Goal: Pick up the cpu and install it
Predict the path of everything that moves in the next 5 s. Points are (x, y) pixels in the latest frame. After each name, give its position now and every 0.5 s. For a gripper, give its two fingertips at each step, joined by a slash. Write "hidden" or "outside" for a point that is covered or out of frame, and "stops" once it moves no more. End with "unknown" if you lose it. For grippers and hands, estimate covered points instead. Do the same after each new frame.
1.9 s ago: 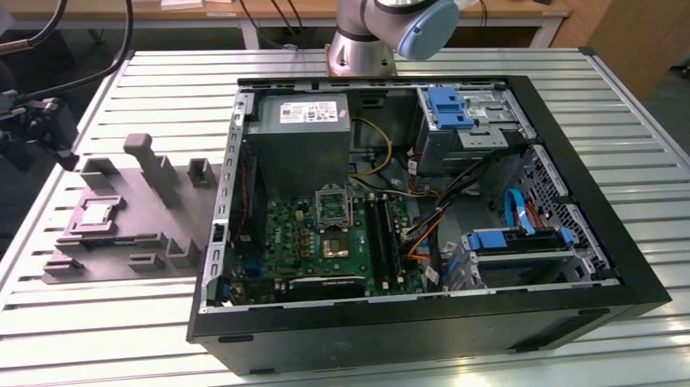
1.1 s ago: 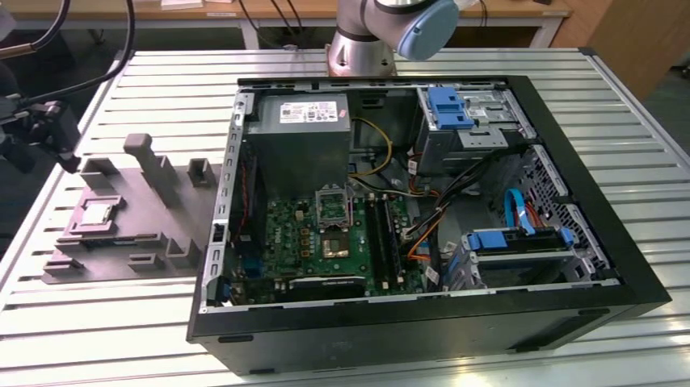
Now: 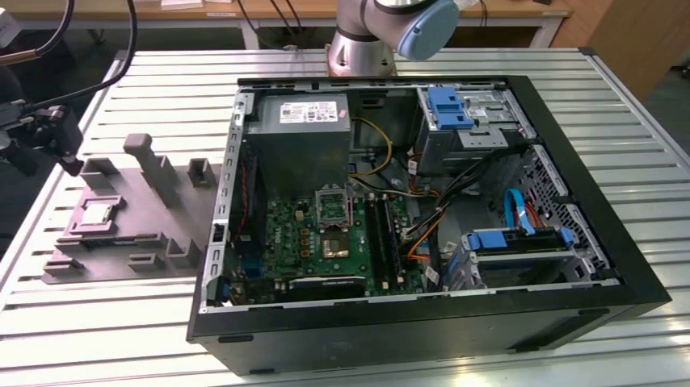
gripper: (76, 180)/(37, 181) (78, 181)/(38, 182) (79, 183)/(40, 184) (81, 186)/(42, 187) (82, 188)/(43, 189) (83, 189)/(44, 190) (83, 189)/(44, 190) (83, 191)/(45, 191) (86, 197)/(48, 197) (90, 201)/(52, 202) (97, 205)/(59, 206)

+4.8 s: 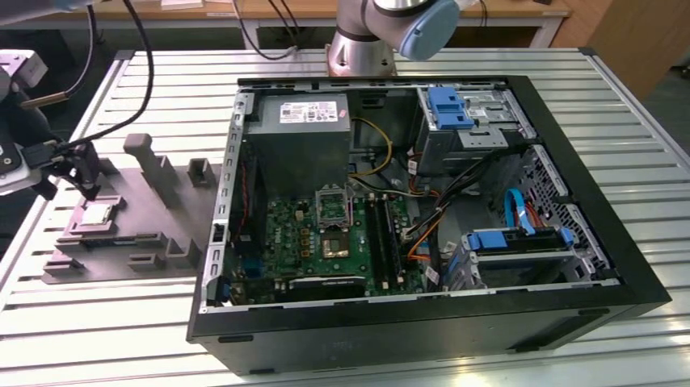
gripper: (94, 204)/(56, 205) (100, 208)/(63, 208) (104, 211)/(68, 212) (107, 214)/(71, 215) (108, 215)/(73, 216) (109, 215)/(74, 216) (109, 216)/(74, 217) (111, 218)/(76, 219) stops

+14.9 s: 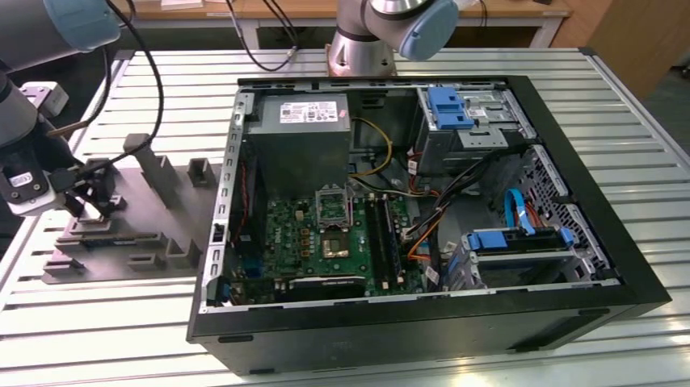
silver CPU chip: (92, 211) (89, 208) (86, 205) (82, 201) stops
gripper: (109, 220)/(84, 221) (106, 217)/(81, 218) (104, 215)/(79, 216) (100, 211)/(74, 212) stops

